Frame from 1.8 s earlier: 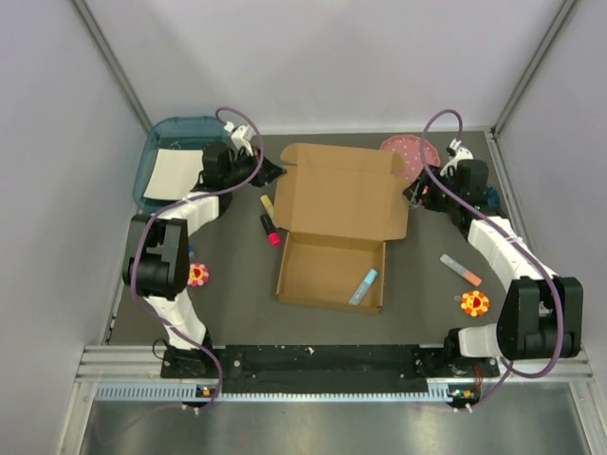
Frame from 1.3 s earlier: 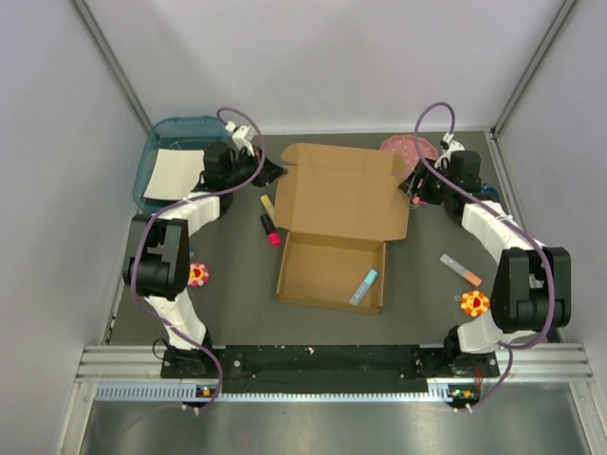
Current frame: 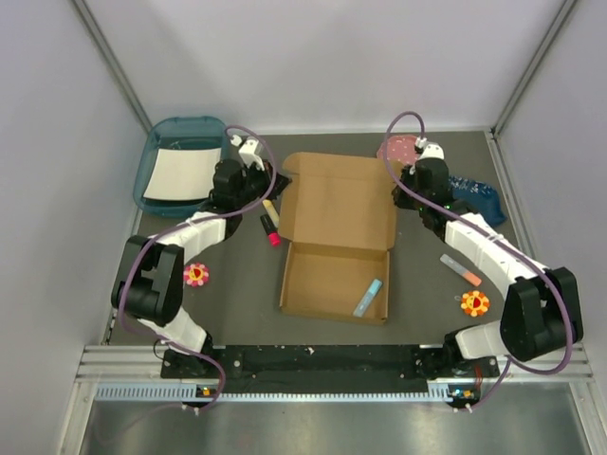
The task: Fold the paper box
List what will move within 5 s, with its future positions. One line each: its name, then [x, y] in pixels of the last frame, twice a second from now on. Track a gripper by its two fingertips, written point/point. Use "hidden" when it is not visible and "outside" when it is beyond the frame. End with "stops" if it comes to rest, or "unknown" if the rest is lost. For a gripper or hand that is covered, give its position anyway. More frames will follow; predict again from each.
brown cardboard box: [339, 236] [341, 243] [342, 248] [341, 249] [341, 243] [338, 224] [333, 230] [331, 253] [325, 254] stops
light blue highlighter: [368, 298] [372, 304] [374, 309] [370, 313] [373, 305] [370, 285] [365, 289] [362, 317] stops
robot's left gripper: [291, 179]/[291, 179] [295, 185]/[295, 185] [296, 191]/[296, 191] [300, 192]/[300, 192] [296, 196]/[296, 196] [292, 180]/[292, 180] [290, 186]/[290, 186] [285, 200]/[296, 202] [262, 190]/[283, 192] [217, 192]/[242, 191] [251, 207]/[269, 209]
robot's right gripper: [393, 192]/[394, 192] [397, 197]/[397, 197] [395, 200]/[395, 200] [395, 205]/[395, 205] [395, 203]/[395, 203] [391, 182]/[391, 182] [384, 189]/[384, 189] [384, 209]/[386, 209] stops

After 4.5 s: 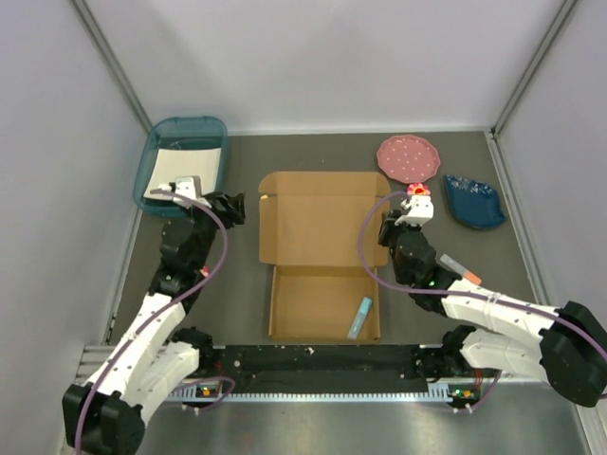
brown cardboard box: [324, 254] [324, 254] [324, 254] [324, 254] [323, 254] [328, 249] [328, 242] [327, 239] stops
light blue highlighter: [359, 318] [359, 318] [359, 318] [359, 318] [358, 318] [365, 310] [363, 304] [358, 302] [360, 296] stops
robot's left gripper: [218, 193]/[243, 192] [252, 209]/[270, 210] [253, 206]/[269, 205] [262, 211]/[271, 211] [270, 212]/[270, 212] [272, 213]/[272, 213] [271, 205]/[271, 205] [274, 199]/[274, 199] stops
robot's right gripper: [385, 212]/[388, 212] [384, 213]/[387, 213] [383, 214]/[387, 214] [383, 214]/[386, 214] [382, 215]/[386, 215] [370, 203]/[390, 202] [389, 200]/[411, 198] [380, 209]/[397, 208] [382, 205]/[398, 204] [381, 201]/[398, 200] [383, 202]/[388, 202]

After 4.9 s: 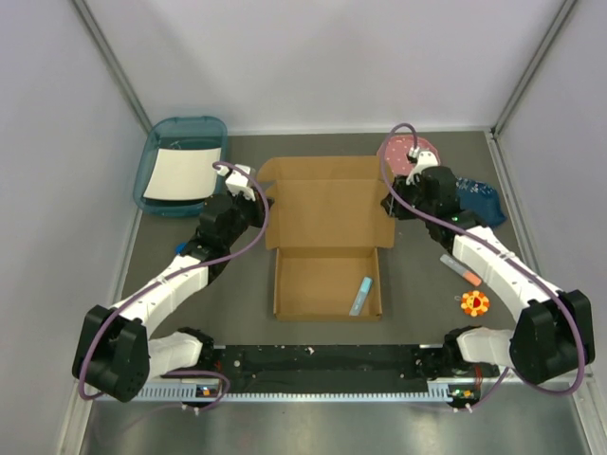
brown cardboard box: [328, 236] [333, 239] [335, 239] [343, 246] [352, 253] [361, 259] [360, 258] [359, 256] [359, 259] stops
light blue highlighter: [360, 296] [365, 298] [366, 287] [374, 278] [382, 269] [390, 259] [386, 259] [383, 259] hidden hidden hidden
robot's left gripper: [272, 199]/[272, 199] [278, 203]/[278, 203] [280, 206]/[280, 206] [294, 204]/[294, 204] [302, 216]/[302, 216] [311, 244]/[311, 244] [311, 255]/[311, 255] [305, 259]/[307, 259] [293, 267]/[308, 272] [280, 281]/[295, 285] [265, 250]/[290, 252]
robot's right gripper: [383, 202]/[389, 202] [386, 206]/[386, 206] [390, 208]/[390, 208] [398, 206]/[398, 206] [405, 216]/[405, 216] [408, 235]/[413, 236] [395, 245]/[424, 244] [419, 241]/[445, 236] [372, 253]/[392, 249] [369, 261]/[387, 259] [372, 265]/[389, 264]

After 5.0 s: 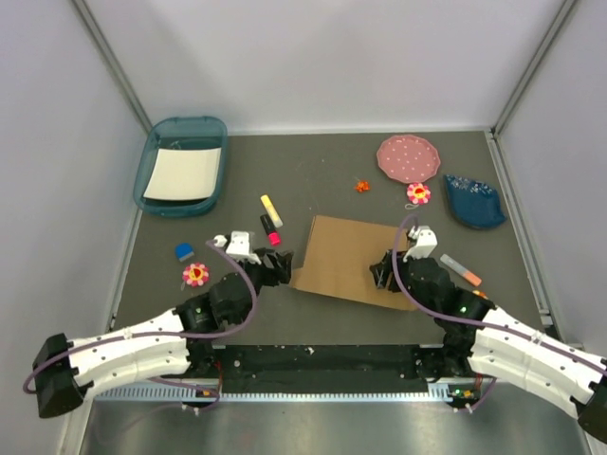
brown cardboard box: [357, 262] [359, 264] [362, 264] [365, 261] [348, 253] [340, 251] stops
robot's left gripper: [266, 248]/[291, 251] [295, 255]/[317, 260] [299, 266]/[319, 270] [305, 264]/[322, 265] [282, 264]/[299, 263] [262, 239]/[285, 235] [278, 234]/[300, 230] [294, 238]/[303, 236] [293, 238]/[301, 236] [293, 236]/[301, 234] [281, 238]/[296, 234]
robot's right gripper: [372, 266]/[390, 264] [373, 268]/[399, 267] [386, 273]/[412, 276] [386, 274]/[408, 280] [372, 258]/[388, 264] [383, 245]/[408, 254] [380, 231]/[402, 241] [372, 233]/[387, 240] [370, 226]/[384, 232] [371, 227]/[385, 233] [375, 233]/[394, 241]

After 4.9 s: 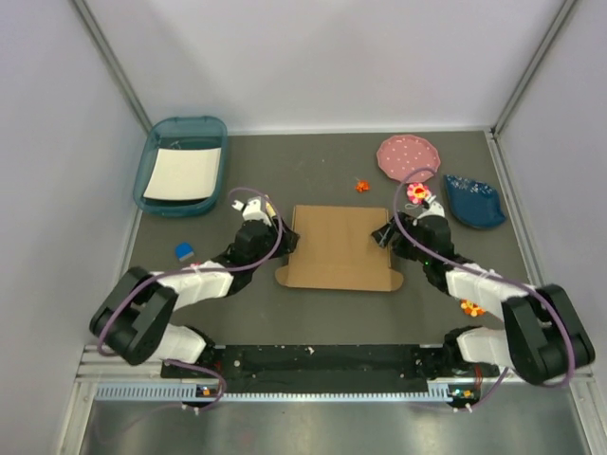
robot's left gripper: [282, 238]/[297, 235] [272, 238]/[272, 238] [276, 240]/[276, 240] [284, 246]/[284, 246] [288, 248]/[288, 248] [288, 247]/[288, 247] [286, 242]/[286, 242] [286, 246]/[286, 246] [285, 235]/[285, 235] [285, 222]/[285, 222] [281, 241]/[281, 241]
robot's right gripper: [374, 233]/[393, 241] [395, 243]/[399, 245] [393, 251]/[393, 251] [392, 259]/[392, 259] [390, 257]/[390, 257] [394, 253]/[394, 253] [397, 250]/[397, 250] [398, 238]/[398, 238] [396, 243]/[396, 243] [394, 234]/[394, 234] [395, 235]/[395, 235]

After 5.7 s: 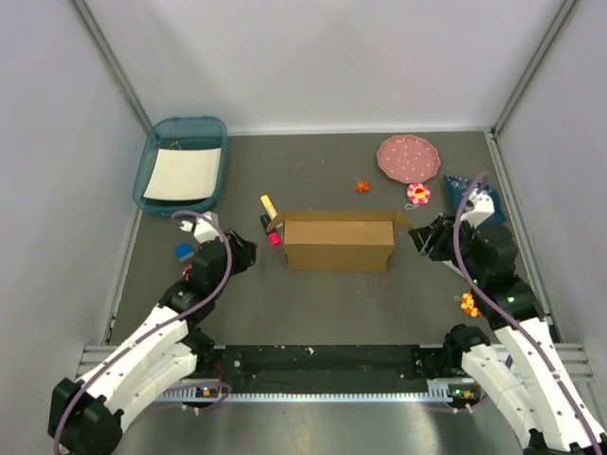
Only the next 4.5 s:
robot's left gripper: [244, 248]/[254, 244] [218, 232]/[235, 225] [219, 225]/[237, 218] [223, 223]/[241, 217] [232, 219]/[251, 215] [256, 219]/[275, 221] [264, 214]/[282, 217] [270, 206]/[284, 209] [275, 209]/[281, 210] [279, 210]/[279, 210]
robot's right gripper: [410, 229]/[422, 230] [407, 227]/[425, 227] [402, 215]/[417, 214] [404, 214]/[408, 214] [402, 217]/[403, 217] [402, 217]/[402, 217] [401, 217]/[401, 217] [401, 217]/[401, 217] [399, 218]/[399, 218] [395, 219]/[395, 219]

